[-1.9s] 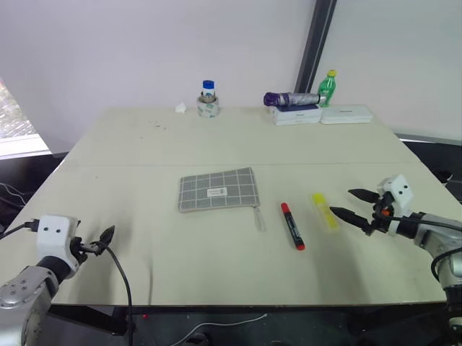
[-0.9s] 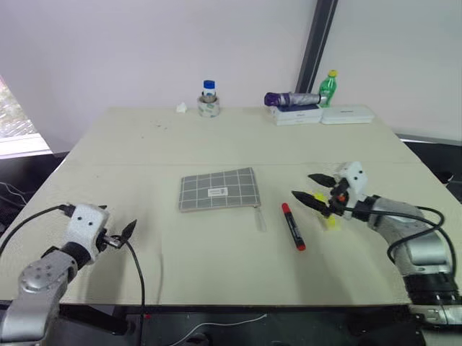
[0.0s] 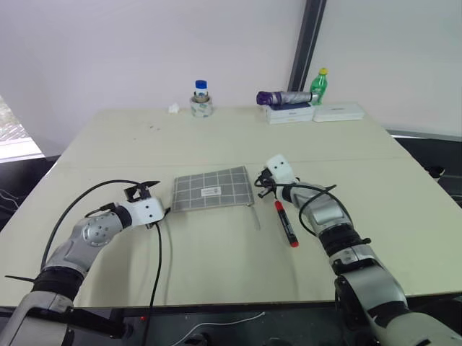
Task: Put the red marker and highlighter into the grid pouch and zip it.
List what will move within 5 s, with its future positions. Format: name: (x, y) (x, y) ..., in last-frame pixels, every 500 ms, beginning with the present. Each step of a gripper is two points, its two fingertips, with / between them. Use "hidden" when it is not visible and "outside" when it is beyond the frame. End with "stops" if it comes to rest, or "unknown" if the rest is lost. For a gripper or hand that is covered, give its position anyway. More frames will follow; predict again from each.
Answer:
gray grid zipper pouch: (213, 189) (204, 189) (200, 190) (200, 191) (199, 194) (198, 196) (197, 196) (196, 196) (200, 183) (209, 175) (214, 179)
left gripper: (160, 182)/(170, 208) (162, 182)/(171, 210) (165, 194)/(170, 209) (169, 206)/(172, 212) (158, 206)/(165, 226) (154, 190)/(159, 221) (167, 206)/(167, 219) (171, 213)/(170, 218) (176, 206)/(179, 208) (187, 202)/(191, 203) (192, 205)/(196, 206)
right gripper: (257, 180)/(256, 182) (243, 183)/(241, 186) (237, 185)/(235, 188) (237, 186)/(235, 189) (236, 187)/(235, 190) (235, 187)/(234, 190) (235, 187)/(234, 190) (238, 178)/(237, 181) (250, 166)/(239, 176) (251, 164)/(238, 176) (246, 167)/(242, 171)

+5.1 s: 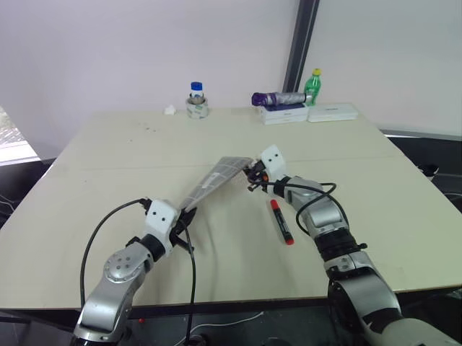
gray grid zipper pouch: (215, 180) (218, 175) (222, 170) (226, 170) (231, 177) (232, 180) (232, 180) (235, 182) (237, 185) (248, 194) (243, 189)
red-capped black marker: (282, 222) (283, 223) (285, 223) (287, 223) (288, 222) (297, 200) (297, 199) (295, 197) (287, 200) (258, 203) (246, 187)
left gripper: (193, 206)/(197, 207) (194, 199)/(198, 200) (195, 190)/(199, 191) (198, 187)/(201, 188) (201, 193)/(205, 195) (203, 195)/(206, 197) (205, 197)/(208, 199) (209, 200)/(213, 203) (212, 203)/(216, 205) (223, 214)/(227, 218) (221, 213)/(224, 216)
right gripper: (245, 167)/(243, 170) (248, 172)/(242, 181) (252, 177)/(241, 194) (272, 188)/(258, 206) (291, 218)/(285, 226) (298, 197)/(294, 205) (299, 196)/(295, 202) (297, 194)/(292, 200) (289, 196)/(285, 203) (256, 199)/(254, 205) (266, 176)/(264, 207)

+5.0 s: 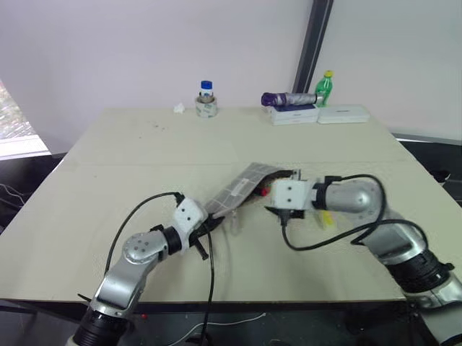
gray grid zipper pouch: (243, 189) (250, 180) (250, 180) (253, 184) (256, 188) (259, 192) (263, 196) (266, 188) (271, 163) (269, 163) (270, 171)
red-capped black marker: (246, 187) (247, 178) (248, 180) (252, 183) (257, 187) (260, 190) hidden hidden hidden hidden hidden
yellow highlighter: (321, 210) (319, 209) (319, 206) (309, 204) (296, 203) (287, 203) (281, 203) hidden hidden hidden hidden
left gripper: (221, 213)/(224, 216) (219, 197)/(223, 200) (220, 198)/(224, 201) (222, 200)/(226, 203) (225, 202)/(229, 205) (230, 208)/(234, 211) (238, 219)/(243, 223) (237, 205)/(242, 209) (247, 180)/(251, 181) (244, 180)/(248, 182) (241, 187)/(245, 190)
right gripper: (266, 176)/(264, 207) (320, 193)/(305, 211) (328, 210)/(320, 218) (319, 207)/(312, 216) (306, 203)/(300, 214) (297, 200)/(293, 212) (288, 193)/(286, 209) (286, 178)/(280, 203) (265, 182)/(250, 200) (256, 175)/(245, 183) (270, 172)/(268, 174)

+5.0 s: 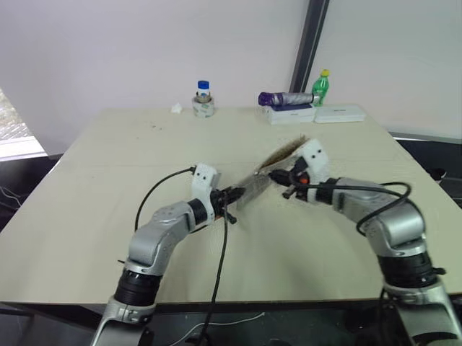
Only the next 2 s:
gray grid zipper pouch: (270, 171) (261, 178) (256, 182) (261, 178) (256, 180)
left gripper: (241, 187)/(245, 190) (229, 191)/(234, 194) (217, 195)/(224, 199) (204, 196)/(221, 210) (177, 197)/(199, 210)
right gripper: (270, 172)/(268, 174) (296, 161)/(294, 164) (307, 168)/(299, 178) (300, 187)/(285, 207) (317, 187)/(301, 205)

